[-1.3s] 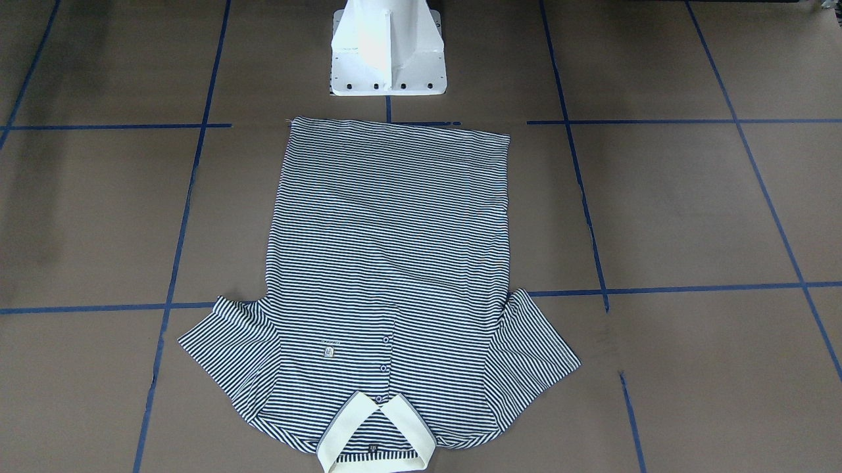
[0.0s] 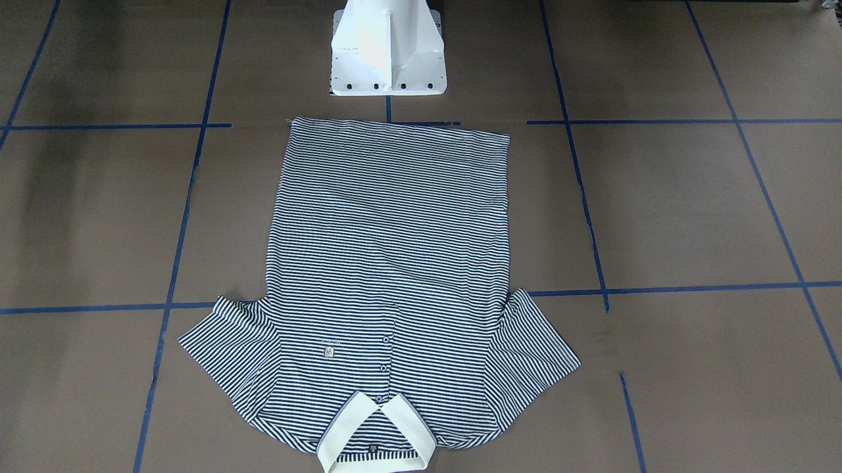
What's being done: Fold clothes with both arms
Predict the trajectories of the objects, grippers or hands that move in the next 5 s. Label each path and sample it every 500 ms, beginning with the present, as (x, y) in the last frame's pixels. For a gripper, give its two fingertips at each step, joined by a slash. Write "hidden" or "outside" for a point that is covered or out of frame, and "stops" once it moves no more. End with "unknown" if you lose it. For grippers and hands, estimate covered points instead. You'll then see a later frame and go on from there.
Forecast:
robot's right gripper: outside (108, 298)/(62, 300) (205, 337)/(166, 329) (213, 344)/(182, 335) (207, 342)/(179, 334) (199, 342)/(176, 334) (188, 339)/(188, 339) (205, 340)/(205, 340) (268, 344)/(268, 344) (305, 361)/(305, 361) (314, 371)/(311, 370)

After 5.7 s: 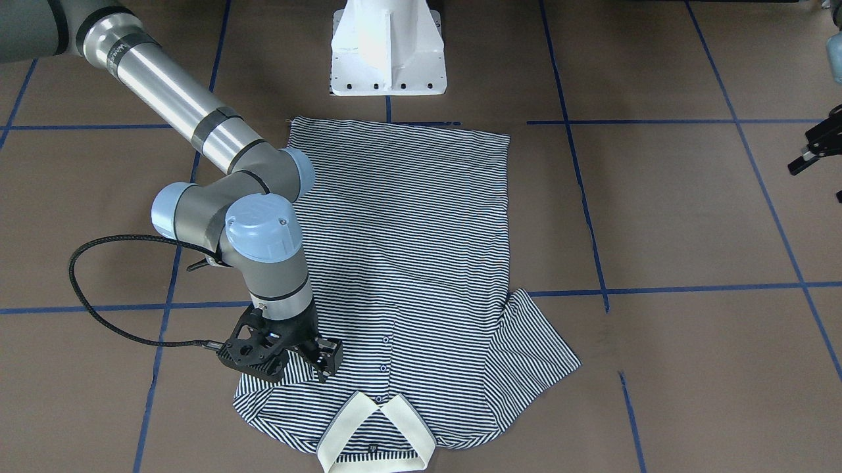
robot's left gripper: (793, 215)/(748, 189) (637, 275)/(590, 268) (602, 335)/(557, 339) (589, 352)/(555, 355) (583, 361)/(554, 363) (582, 363)/(557, 365) (582, 366)/(558, 369) (568, 371)/(562, 372) (540, 366)/(539, 366) (493, 357)/(492, 357) (472, 368)/(471, 368)
robot's right gripper: (319, 378)/(273, 362) (249, 342)/(203, 329) (211, 313)/(166, 303) (207, 305)/(163, 296) stops

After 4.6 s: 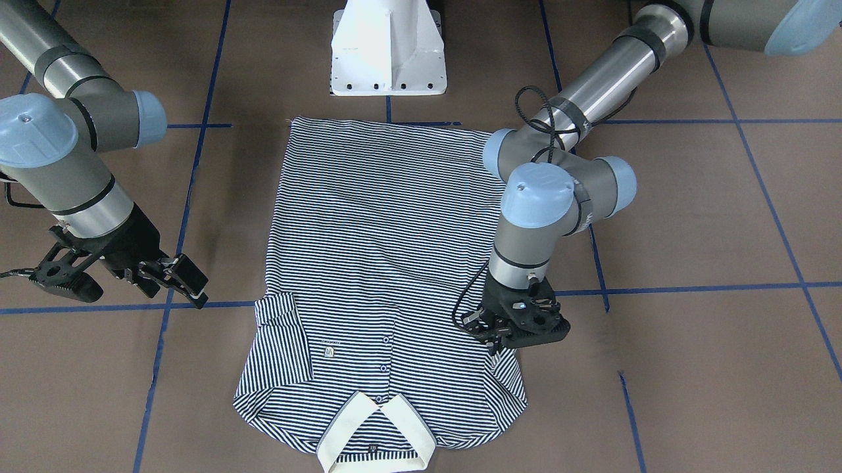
robot's left gripper: (487, 360)/(486, 360) (470, 366)/(468, 367) (475, 335)/(438, 338) (507, 268)/(472, 264) (518, 243)/(483, 237) (525, 250)/(489, 246) (527, 252)/(491, 248) (527, 252)/(491, 248) (527, 252)/(491, 248) (520, 241)/(484, 238) (501, 177)/(470, 176)
robot's right gripper: (202, 305)/(158, 295) (202, 304)/(158, 295) (201, 300)/(157, 290) (254, 212)/(217, 204) (300, 140)/(269, 128) (309, 116)/(282, 103) (313, 120)/(290, 106) (309, 130)/(288, 117) (306, 128)/(297, 122) (303, 123)/(302, 122) (304, 118)/(303, 118)

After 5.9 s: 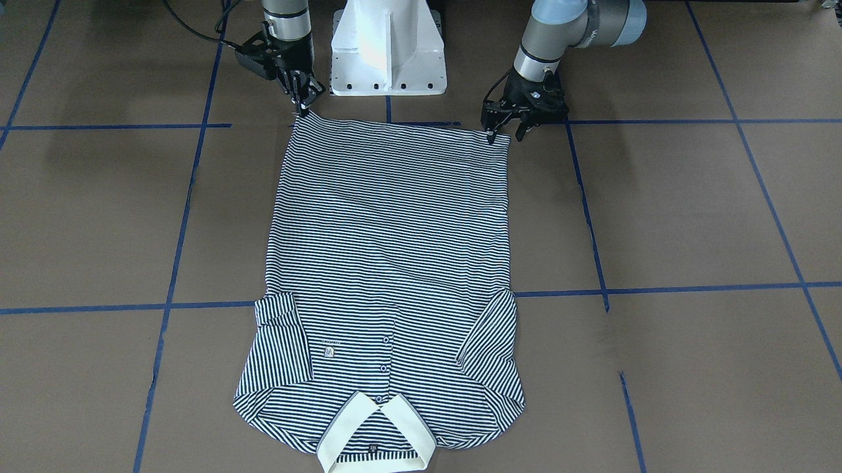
striped polo shirt: (385, 294) (385, 294) (385, 294) (386, 292) (388, 275) (388, 273) (389, 277) (390, 295) (392, 313) (393, 321) (393, 323)
robot's left gripper: (515, 146)/(488, 148) (513, 145)/(490, 146) (504, 147)/(502, 147) (497, 136)/(496, 136) (481, 107)/(480, 107) (479, 105)/(479, 105) (470, 125)/(469, 125) (482, 161)/(481, 161) (508, 243)/(507, 244) (524, 293)/(524, 293) (533, 317)/(532, 318)
robot's right gripper: (304, 117)/(304, 117) (304, 117)/(304, 117) (305, 116)/(305, 116) (303, 114)/(303, 114) (280, 105)/(280, 105) (271, 101)/(271, 101) (262, 116)/(262, 115) (254, 149)/(253, 149) (262, 236)/(261, 235) (258, 300)/(258, 299) (262, 330)/(261, 329)

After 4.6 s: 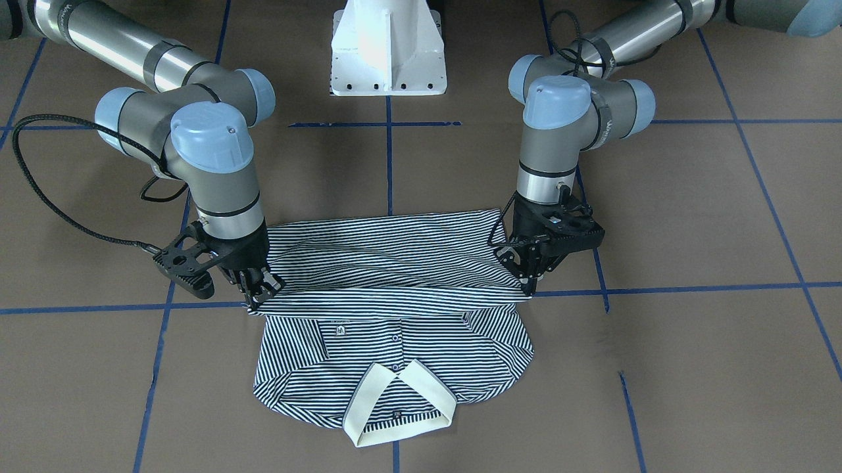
robot's left gripper: (526, 296)/(525, 296) (534, 322)/(533, 322) (537, 351)/(536, 351) (535, 360)/(534, 360) (530, 361)/(530, 362) (533, 362)/(525, 363) (557, 348)/(508, 356) (559, 303)/(511, 303) (553, 287)/(506, 284) stops
robot's right gripper: (258, 305)/(257, 304) (262, 336)/(261, 335) (261, 364)/(260, 364) (264, 368)/(259, 364) (270, 367)/(264, 363) (270, 367)/(266, 364) (287, 363)/(256, 344) (282, 289)/(249, 274) (286, 241)/(257, 226) (279, 245)/(254, 230) (279, 249)/(258, 236)

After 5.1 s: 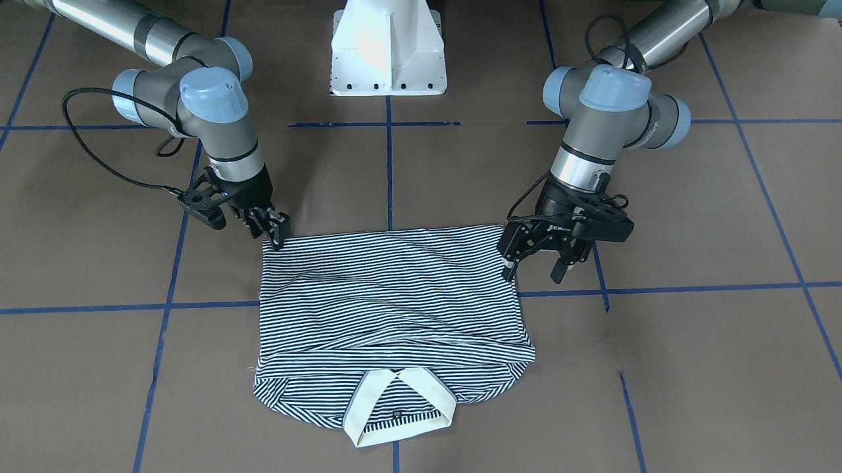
striped polo shirt: (392, 327) (392, 327) (392, 327) (392, 326) (359, 267) (320, 198) (309, 171) stops
robot's left gripper: (551, 286)/(504, 283) (552, 286)/(505, 283) (552, 286)/(505, 283) (551, 286)/(504, 282) (547, 283)/(500, 279) (515, 261)/(471, 256) (490, 237)/(449, 231) (464, 178)/(427, 172) (447, 148)/(424, 147) (450, 152)/(426, 153) (444, 155)/(424, 156)
robot's right gripper: (279, 249)/(259, 238) (278, 252)/(259, 241) (275, 251)/(263, 243) (274, 241)/(273, 240) (265, 182)/(265, 181) (265, 83)/(264, 83) (263, 50)/(260, 49) (280, 61)/(253, 48) (274, 103)/(242, 84) (267, 118)/(235, 99) (265, 120)/(233, 101)

